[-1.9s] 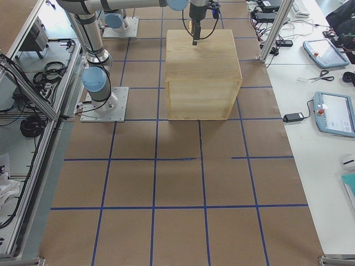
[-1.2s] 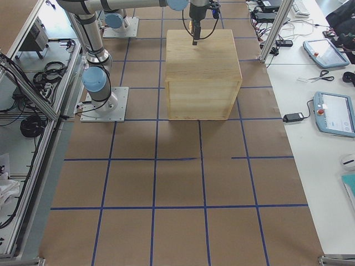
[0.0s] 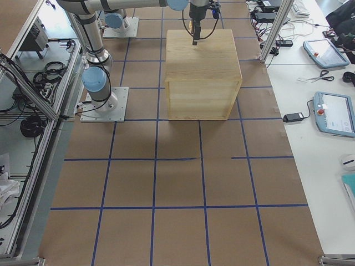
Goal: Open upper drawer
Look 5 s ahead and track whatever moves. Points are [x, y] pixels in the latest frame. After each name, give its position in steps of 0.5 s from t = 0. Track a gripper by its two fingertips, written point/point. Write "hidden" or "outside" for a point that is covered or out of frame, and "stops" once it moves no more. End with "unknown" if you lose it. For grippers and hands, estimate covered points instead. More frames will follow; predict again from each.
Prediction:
robot's left gripper: outside outside outside outside [198, 3]/[202, 8] [198, 15]/[202, 19] [198, 25]/[200, 29] [199, 32]/[200, 36] [198, 35]/[199, 39] stops

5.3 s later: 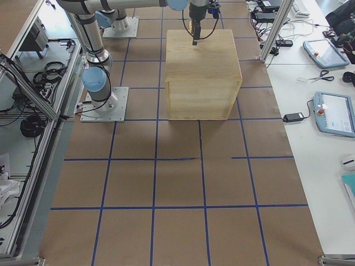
robot's left gripper: [198, 37]/[198, 41] [200, 35]/[200, 40] [201, 32]/[201, 37] [202, 31]/[201, 36] [201, 28]/[201, 34] [201, 27]/[200, 33] [201, 24]/[201, 31] [202, 21]/[202, 27] [202, 20]/[201, 26] [201, 22]/[201, 28] [202, 24]/[202, 30]

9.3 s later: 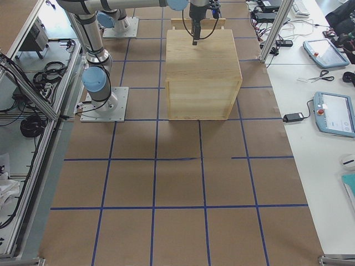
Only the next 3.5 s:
robot's left gripper: [205, 20]/[204, 26] [205, 19]/[204, 26] [206, 18]/[204, 25] [207, 16]/[205, 23] [206, 11]/[204, 18] outside/[199, 3] outside outside

